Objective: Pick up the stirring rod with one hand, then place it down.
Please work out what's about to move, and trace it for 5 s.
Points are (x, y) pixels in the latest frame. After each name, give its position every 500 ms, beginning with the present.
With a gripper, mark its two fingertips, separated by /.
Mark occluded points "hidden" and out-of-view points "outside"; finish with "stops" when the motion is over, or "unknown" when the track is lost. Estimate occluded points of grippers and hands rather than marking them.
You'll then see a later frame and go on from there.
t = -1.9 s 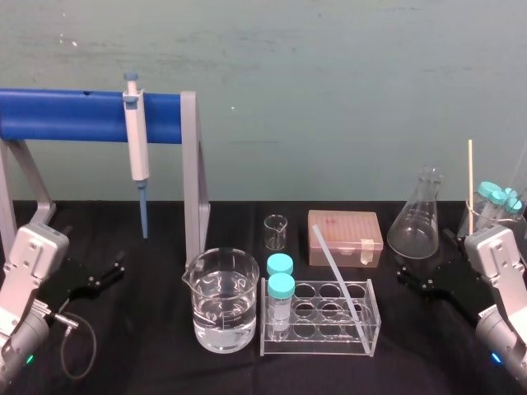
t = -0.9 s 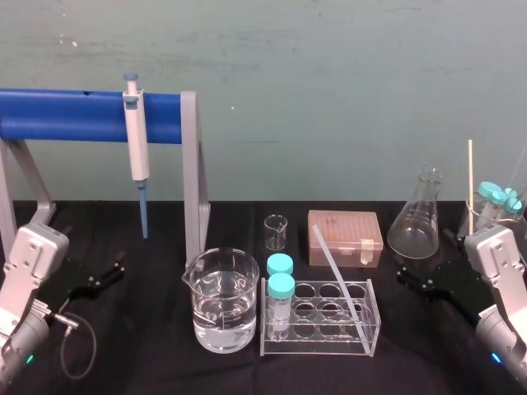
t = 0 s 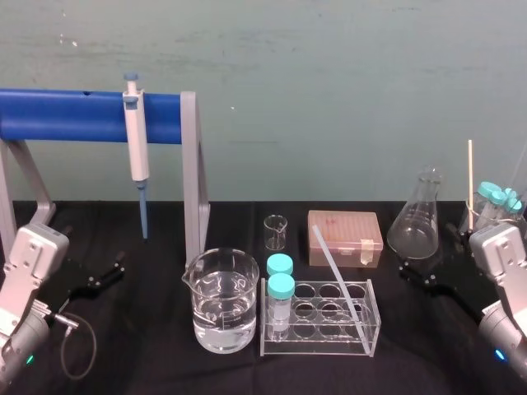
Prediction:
robot's right gripper: (397, 249)/(443, 225) (386, 226)/(434, 199) (337, 231)/(379, 195) (307, 236)/(344, 201) (301, 243)/(333, 214) (297, 252)/(328, 227) (299, 253)/(330, 229) (299, 253)/(330, 229) (304, 248)/(324, 232) (313, 243)/(319, 238) (316, 243)/(318, 240)

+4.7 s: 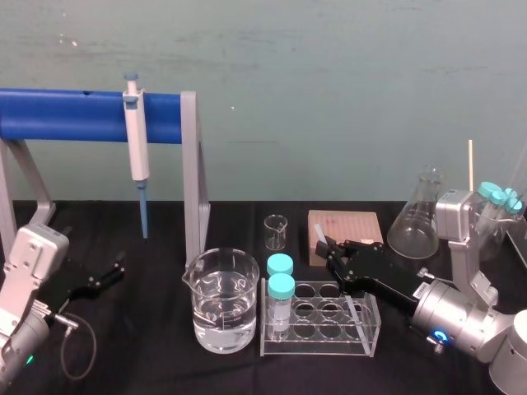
translucent white stirring rod: (343, 289) (343, 286) (344, 266) (352, 237) (364, 209) (373, 218) (376, 222) stops
robot's right gripper: (316, 243)/(318, 240) (316, 243)/(318, 240) (319, 222)/(322, 219) (322, 187)/(325, 183) (349, 165)/(354, 162) (366, 173)/(370, 171) stops

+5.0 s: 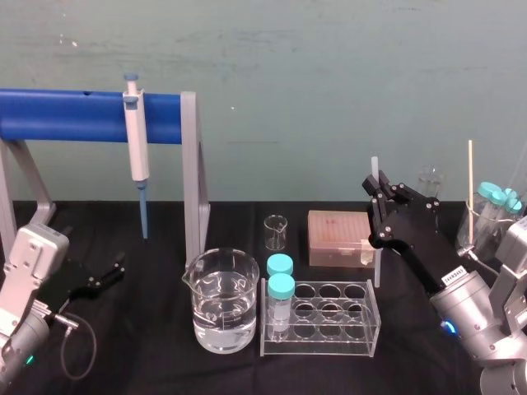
translucent white stirring rod: (376, 222) (376, 222) (376, 222) (366, 226) (357, 232) (348, 240) (345, 248) (346, 253) (344, 263) (342, 272) (341, 273)
robot's right gripper: (367, 175)/(371, 172) (367, 175)/(371, 172) (367, 175)/(371, 172) (364, 176)/(368, 173) (337, 187)/(342, 184) (331, 194)/(335, 191) (329, 202)/(333, 200) (330, 207)/(333, 205) (326, 219)/(329, 216) (322, 227)/(325, 225) (321, 228)/(325, 225)

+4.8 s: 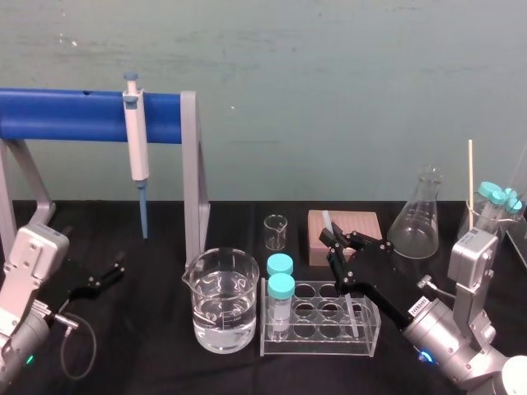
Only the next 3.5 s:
translucent white stirring rod: (342, 273) (341, 273) (342, 285) (342, 290) stops
robot's right gripper: (321, 228)/(325, 226) (320, 228)/(326, 223) (309, 232)/(332, 215) (301, 238)/(340, 210) (357, 197)/(405, 182) (386, 235)/(433, 228) stops

